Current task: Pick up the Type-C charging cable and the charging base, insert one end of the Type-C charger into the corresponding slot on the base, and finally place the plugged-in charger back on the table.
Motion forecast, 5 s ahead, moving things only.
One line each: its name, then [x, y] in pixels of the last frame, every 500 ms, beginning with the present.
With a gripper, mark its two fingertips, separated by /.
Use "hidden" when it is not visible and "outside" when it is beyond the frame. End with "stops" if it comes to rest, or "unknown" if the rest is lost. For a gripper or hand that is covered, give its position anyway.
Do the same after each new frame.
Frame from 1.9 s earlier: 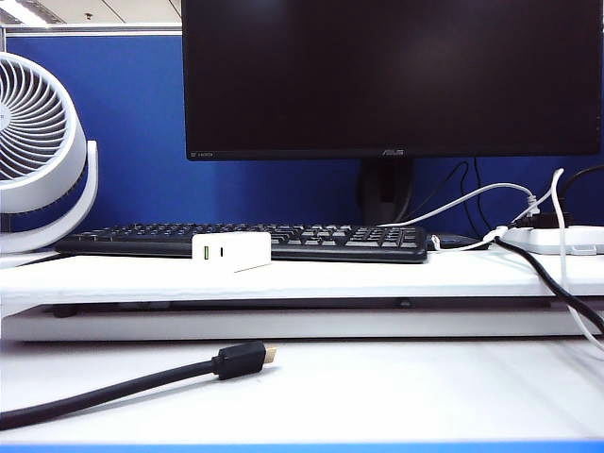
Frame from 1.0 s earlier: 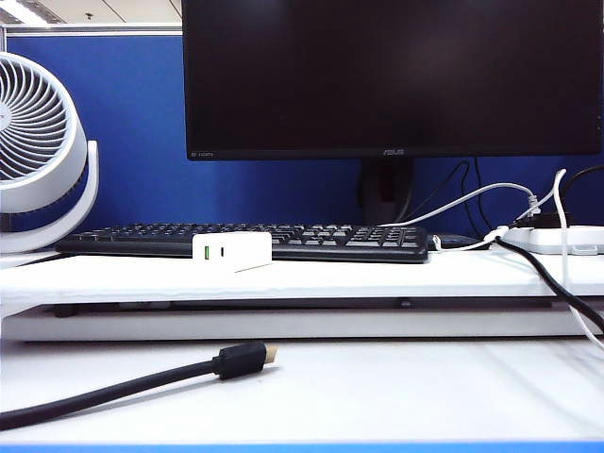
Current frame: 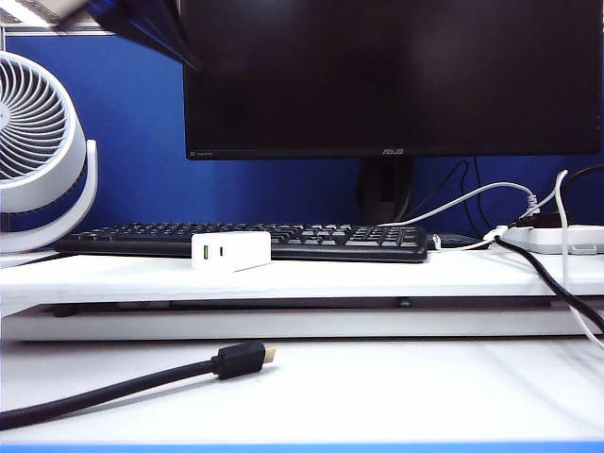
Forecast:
white charger block: [231, 251] [231, 251] [231, 251] [240, 248] [258, 239] [284, 243] [299, 251] [299, 251] [299, 251] [300, 251] [304, 245]
robot's left gripper: [192, 60]/[195, 58] [179, 218]/[249, 195] [211, 252]/[283, 236] [223, 264]/[261, 258] [248, 262]/[289, 241] [260, 258]/[315, 221] [273, 211]/[340, 171] [272, 189]/[280, 197] [287, 219]/[293, 231] [296, 241]/[303, 256] [294, 244]/[312, 251]

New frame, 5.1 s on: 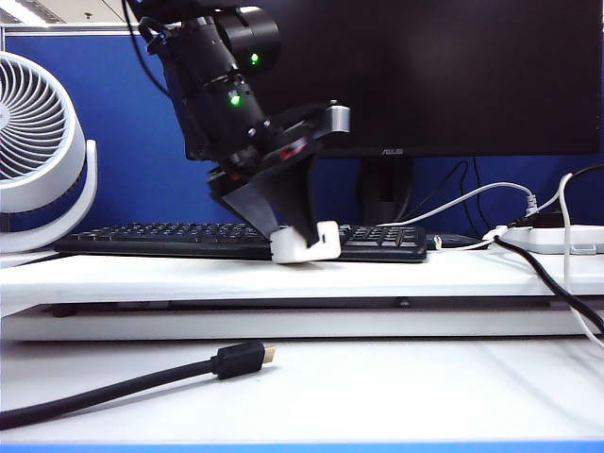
white charger block: [305, 243] [240, 242] [227, 247] [231, 248] [231, 248] [231, 248] [231, 248] [230, 249] [259, 206] [290, 160] hidden
robot's left gripper: [289, 244]/[318, 244] [208, 248]/[274, 241] [186, 265]/[267, 260] [213, 188]/[254, 197] [243, 187]/[243, 198] [249, 215]/[240, 228] [253, 243]/[246, 255] [246, 259]/[237, 273] [248, 262]/[249, 267] [318, 110]/[324, 93] outside

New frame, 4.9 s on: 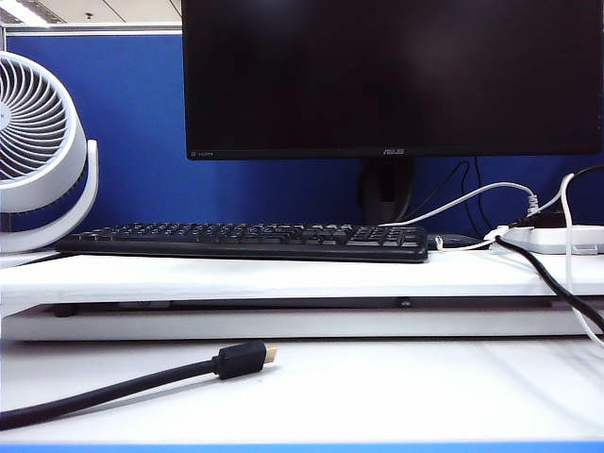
white Type-C cable: [566, 228] [566, 228] [570, 229] [570, 229] [570, 229] [570, 229] [570, 229] [570, 229] [570, 229] [556, 211] [508, 161]
robot's right gripper: outside outside [488, 140]/[491, 141] [443, 190]/[446, 191] [419, 228]/[451, 244] [422, 234]/[452, 248] [438, 238]/[470, 251] [433, 236]/[462, 248] [434, 248]/[460, 254] [429, 229]/[433, 230] outside

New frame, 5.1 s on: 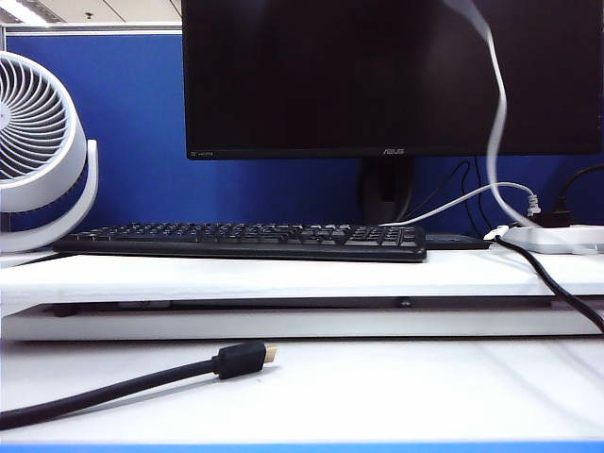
white Type-C cable: [494, 146] [519, 102] [563, 48] [538, 70] [529, 81] [529, 79] [540, 69] [534, 75] [524, 86] [516, 101] [508, 120]

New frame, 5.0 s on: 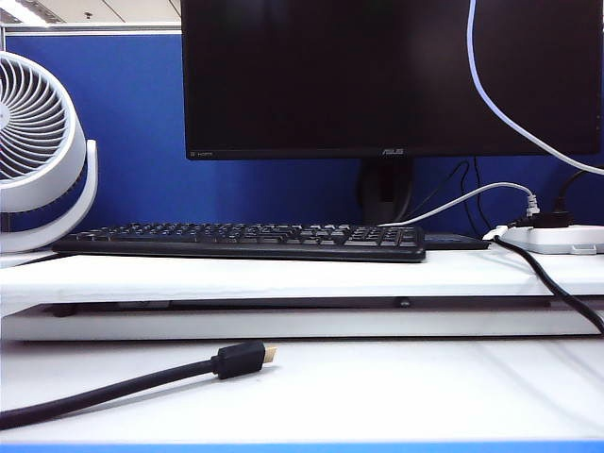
white charger block: hidden hidden hidden [294, 4] [293, 106] [298, 198] [296, 253] stops
white Type-C cable: [508, 121] [512, 110] [510, 105] [413, 196] [398, 234] [410, 236] [398, 232] stops
robot's left gripper: outside outside outside outside [281, 134]/[305, 117] [300, 225]/[319, 220] [294, 266]/[317, 267] [278, 222]/[319, 218] outside outside outside

